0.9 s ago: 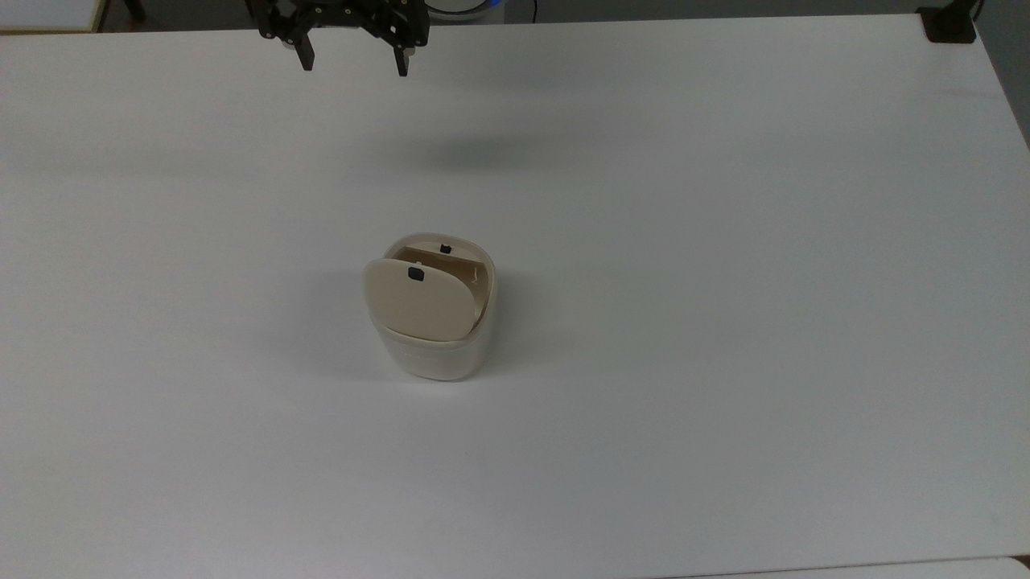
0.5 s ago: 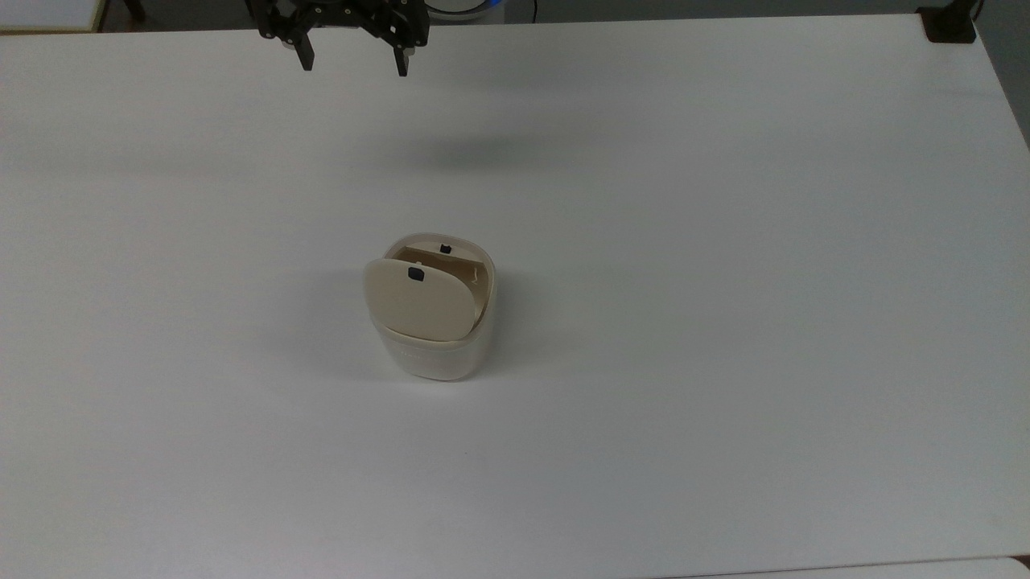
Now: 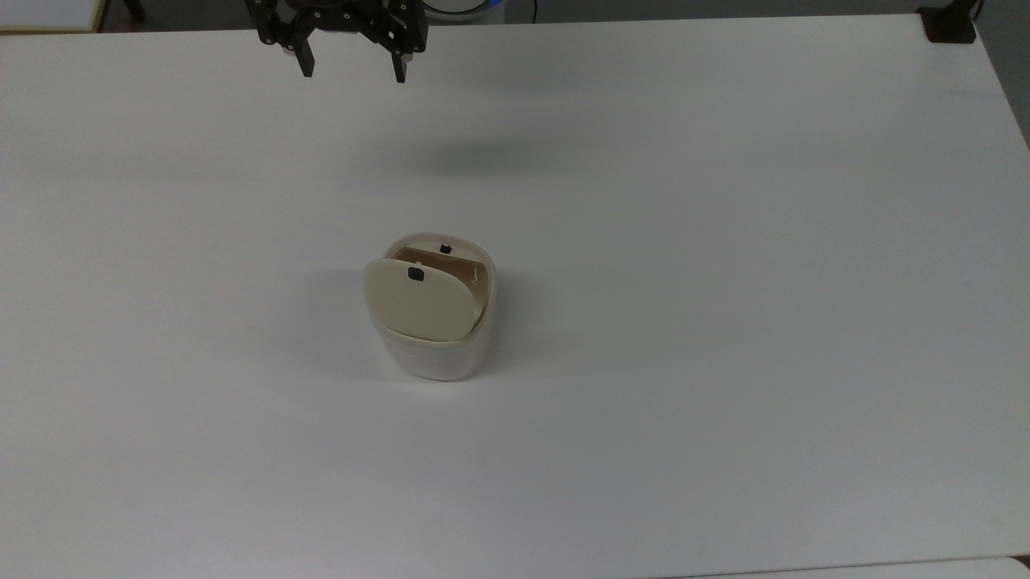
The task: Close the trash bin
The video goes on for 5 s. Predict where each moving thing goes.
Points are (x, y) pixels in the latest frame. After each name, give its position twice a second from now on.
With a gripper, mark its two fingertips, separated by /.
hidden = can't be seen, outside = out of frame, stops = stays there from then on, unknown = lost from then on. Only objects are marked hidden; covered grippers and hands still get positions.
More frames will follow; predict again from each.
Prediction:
beige trash bin lid: (420, 299) (420, 299) (420, 299) (420, 299) (426, 293) (432, 287) stops
gripper: (316, 73)/(399, 77) (348, 135)/(365, 135) (343, 267)/(344, 267) (377, 309)/(378, 309) (427, 297)/(428, 297) (440, 277)/(441, 277) (444, 274)/(444, 274) (443, 263)/(444, 263) (444, 263)/(445, 263) (445, 263)/(446, 264) (404, 178)/(444, 181)

